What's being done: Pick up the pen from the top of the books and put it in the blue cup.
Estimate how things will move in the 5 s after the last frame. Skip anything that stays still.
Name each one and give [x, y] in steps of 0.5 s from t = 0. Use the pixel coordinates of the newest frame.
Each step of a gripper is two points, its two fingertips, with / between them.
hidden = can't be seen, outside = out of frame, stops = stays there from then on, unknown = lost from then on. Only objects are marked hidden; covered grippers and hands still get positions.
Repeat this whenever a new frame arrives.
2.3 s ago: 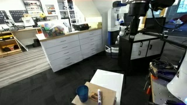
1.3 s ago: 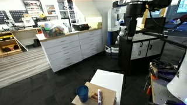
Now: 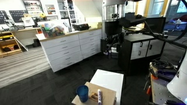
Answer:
black two-finger gripper: [108, 57]/[117, 53] [102, 64]/[115, 60] [102, 64]/[116, 60] [98, 65]/[114, 62] [96, 67]/[113, 64] [96, 71]/[113, 69] [97, 75]/[113, 73] [98, 78]/[113, 76] [97, 79]/[112, 77] [95, 80]/[110, 79] [93, 83]/[108, 81]

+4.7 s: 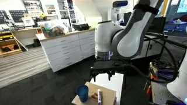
black two-finger gripper: [95, 81]/[110, 80] [92, 84]/[107, 83] [90, 86]/[105, 85] [92, 88]/[106, 87] [94, 90]/[109, 89] [96, 93]/[111, 93] [96, 94]/[111, 93] [95, 94]/[109, 92] [95, 93]/[109, 91] [95, 94]/[109, 93] [97, 95]/[106, 94]

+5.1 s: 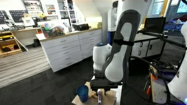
white and purple marker pen: [99, 97] [101, 97] [101, 95] [100, 89] [99, 83] [96, 79] [93, 78] [90, 78] [87, 79] [83, 79] [79, 78]
black two-finger gripper: [97, 95]/[105, 95] [99, 94]/[103, 94] [99, 91]/[103, 91] [99, 86]/[102, 86] [97, 80]/[101, 80] [95, 76]/[99, 76] [92, 75]/[96, 75] [88, 75]/[92, 75] [85, 75]/[89, 75] [81, 75]/[85, 75] [77, 74]/[81, 74]

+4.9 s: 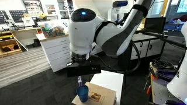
white and purple marker pen: [80, 78] [77, 76] [77, 75] [77, 74] [78, 74] [80, 77] [77, 79] [75, 79] [77, 79] [79, 79] [80, 81]
black two-finger gripper: [77, 75]/[82, 74] [75, 73]/[79, 73] [75, 73]/[79, 72] [75, 72]/[79, 71] [76, 73]/[79, 71] [77, 75]/[81, 74] [74, 77]/[78, 75] [72, 77]/[76, 75] [74, 76]/[77, 75] [76, 77]/[79, 76] [77, 79]/[81, 78]

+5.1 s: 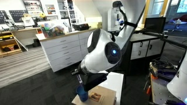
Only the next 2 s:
white and purple marker pen: [81, 82] [80, 83] [81, 85] [82, 87] [83, 88]
black two-finger gripper: [78, 79]/[82, 78] [77, 80]/[81, 79] [77, 80]/[83, 79] [76, 80]/[85, 77] [76, 79]/[88, 76]

